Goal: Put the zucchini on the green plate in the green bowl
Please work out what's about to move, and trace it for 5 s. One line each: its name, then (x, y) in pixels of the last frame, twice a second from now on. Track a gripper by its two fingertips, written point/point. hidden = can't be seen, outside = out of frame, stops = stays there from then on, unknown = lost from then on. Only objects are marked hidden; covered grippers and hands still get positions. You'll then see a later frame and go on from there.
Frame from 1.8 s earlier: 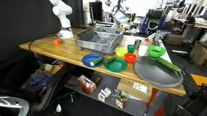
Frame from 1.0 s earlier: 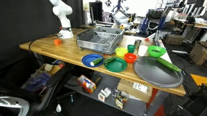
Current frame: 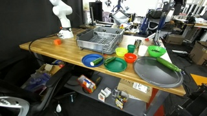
gripper: (175, 15)/(165, 12) (155, 30)/(142, 28) (155, 29)/(142, 27) (136, 40)/(123, 37) (127, 49)/(115, 46) (127, 48)/(115, 45) (121, 55)/(109, 52) (115, 61)/(106, 57) (114, 62)/(107, 58) (111, 61)/(108, 59) (110, 60)/(107, 59)

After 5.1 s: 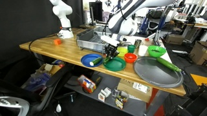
dark green zucchini: (108, 59) (109, 57) (110, 55) (116, 52) (133, 45) (135, 43) (140, 40) (149, 35) (156, 36) (155, 46) (154, 48)
gripper: (110, 60)/(107, 59) (110, 59)/(107, 57) (111, 56)/(108, 54) (118, 54)/(115, 52) (134, 46)/(132, 44) (137, 43)/(136, 40) (138, 40)/(137, 37) (149, 35)/(150, 32) (155, 37)/(157, 35) (153, 47)/(155, 45) (152, 48)/(155, 46)

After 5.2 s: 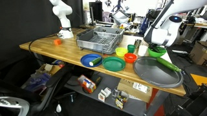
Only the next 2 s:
gripper: (151, 48)/(156, 45) (147, 44)/(154, 39) (147, 44)/(154, 38) (146, 46)/(151, 39) (153, 56)/(156, 49)

